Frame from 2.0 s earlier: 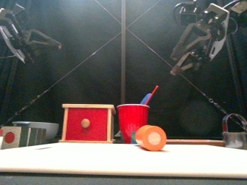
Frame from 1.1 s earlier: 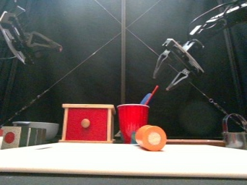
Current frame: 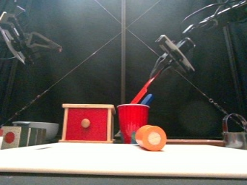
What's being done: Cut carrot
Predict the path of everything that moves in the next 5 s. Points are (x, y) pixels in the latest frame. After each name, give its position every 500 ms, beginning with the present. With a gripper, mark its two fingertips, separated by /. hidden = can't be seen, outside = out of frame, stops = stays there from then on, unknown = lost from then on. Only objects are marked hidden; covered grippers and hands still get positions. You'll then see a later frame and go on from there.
red plastic knife: (144, 90) (147, 64) (142, 79) (132, 77) (127, 77) (127, 78) (134, 89) (148, 105) (153, 110) (154, 111) (156, 112)
left gripper: (61, 48)/(60, 51) (61, 46)/(59, 49) (66, 48)/(71, 56) (97, 61)/(100, 72) (112, 76)/(113, 85) (116, 93)/(115, 95) (114, 105)/(113, 105) (121, 115)/(120, 114) (123, 117)/(122, 115) stops
right gripper: (151, 78)/(154, 78) (163, 45)/(165, 46) (157, 54)/(160, 56) (148, 51)/(151, 53) (144, 50)/(147, 52) (143, 51)/(146, 53) (159, 70)/(161, 71) (184, 99)/(184, 101) (191, 106)/(192, 109) (193, 110)/(194, 112) (196, 112)/(196, 115)

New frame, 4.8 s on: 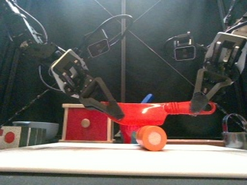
red plastic knife: (155, 112) (159, 112) (159, 113) (158, 113) (156, 112) (156, 112) (157, 113) (157, 121) (156, 126) (155, 131) (156, 90)
left gripper: (124, 117)/(123, 115) (126, 116)/(125, 115) (127, 116)/(126, 114) (126, 116)/(125, 115) (125, 117)/(124, 115) (125, 118)/(123, 116) (125, 119)/(123, 117) (124, 127)/(123, 125) (121, 131)/(120, 128) (118, 134)/(118, 132) (126, 91)/(124, 91)
right gripper: (194, 112)/(195, 115) (199, 113)/(200, 115) (198, 114)/(198, 116) (197, 113)/(197, 115) (195, 112)/(196, 114) (195, 110)/(196, 112) (196, 111)/(197, 114) (197, 121)/(198, 122) (196, 129)/(197, 130) (196, 138)/(197, 138) (194, 93)/(195, 96)

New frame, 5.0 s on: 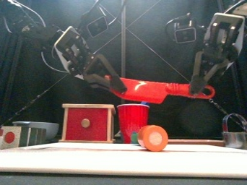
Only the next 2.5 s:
red plastic knife: (156, 90) (199, 114) (226, 128) (229, 134) (230, 144) (230, 147)
left gripper: (126, 91)/(124, 91) (121, 60)/(124, 69) (115, 46)/(120, 60) (110, 54)/(114, 67) (108, 62)/(110, 74) (104, 73)/(102, 84)
right gripper: (194, 93)/(195, 96) outside outside outside outside (173, 83)/(177, 92)

